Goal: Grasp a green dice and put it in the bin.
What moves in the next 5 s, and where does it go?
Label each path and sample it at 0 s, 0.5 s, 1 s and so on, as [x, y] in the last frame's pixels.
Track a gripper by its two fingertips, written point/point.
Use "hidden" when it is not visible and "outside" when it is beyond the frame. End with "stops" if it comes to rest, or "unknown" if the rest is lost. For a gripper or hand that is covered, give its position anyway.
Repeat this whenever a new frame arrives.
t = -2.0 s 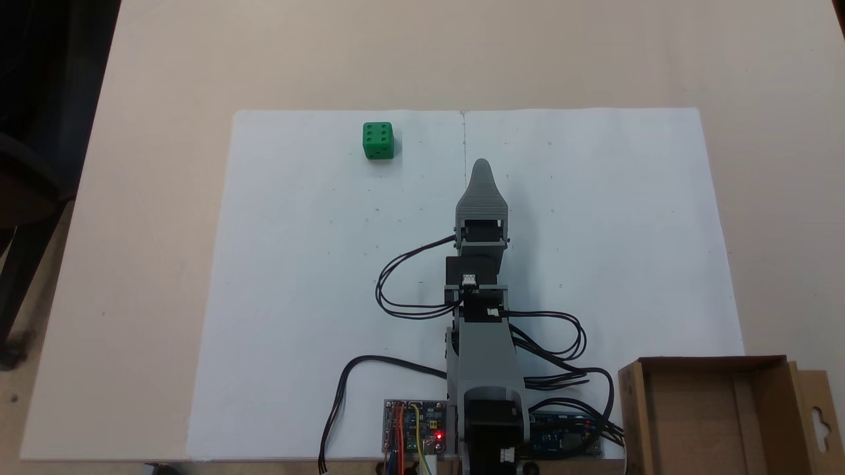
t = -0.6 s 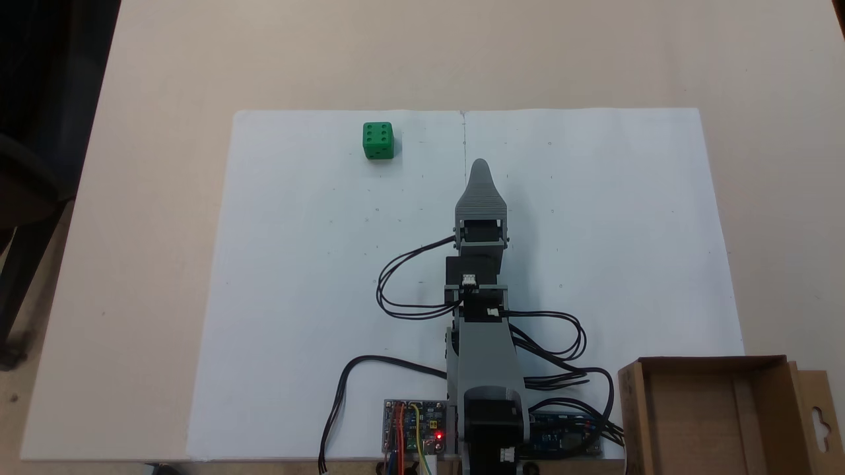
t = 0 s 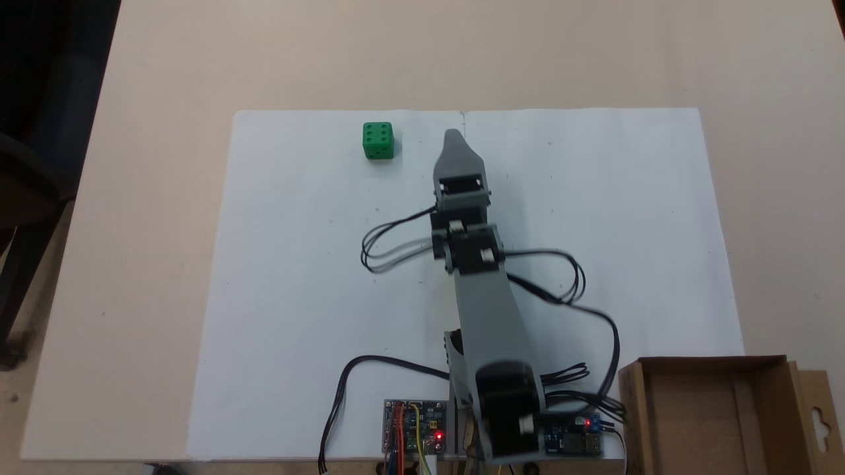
gripper: [448, 127]/[447, 165] [419, 120]/[425, 163] [380, 100]/[380, 143] [371, 103]/[368, 138] [372, 108]/[369, 141] [378, 106]/[374, 139] [384, 108]/[380, 139] [382, 116]/[378, 143] [383, 125]/[379, 148] [380, 126]/[377, 149] [378, 135]/[375, 153]

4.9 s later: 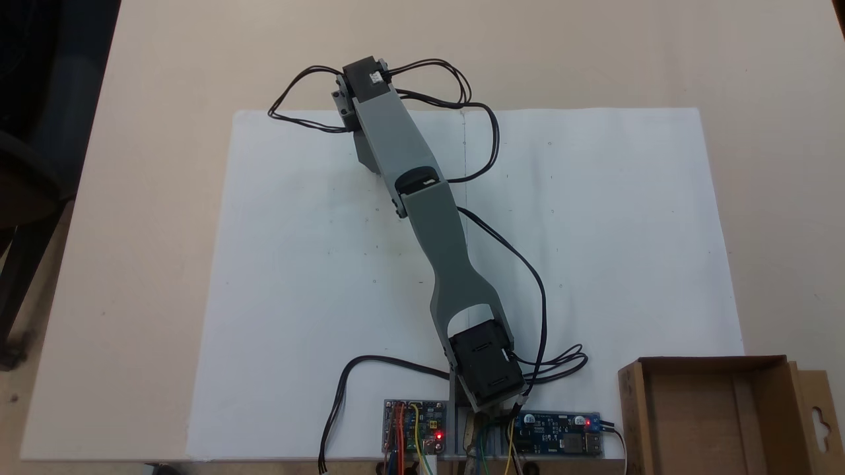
gripper: [378, 135]/[375, 153] [396, 118]/[392, 136] [541, 59]/[526, 77] [716, 111]/[690, 125] outside/[819, 304] [832, 430]/[795, 426] [809, 442]/[775, 438] [839, 445]/[768, 437] outside/[795, 328] [701, 60]/[671, 114] [521, 82]/[519, 131]

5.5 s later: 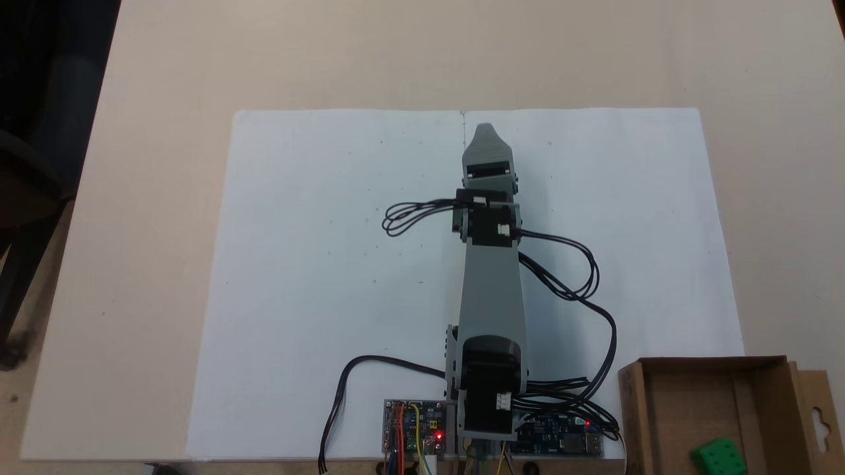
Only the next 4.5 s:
gripper: [483, 116]/[486, 160] [482, 138]/[485, 176] [479, 159]/[483, 191] [481, 155]/[485, 179] [481, 155]/[485, 179] [482, 155]/[486, 179] [483, 153]/[487, 170] stops

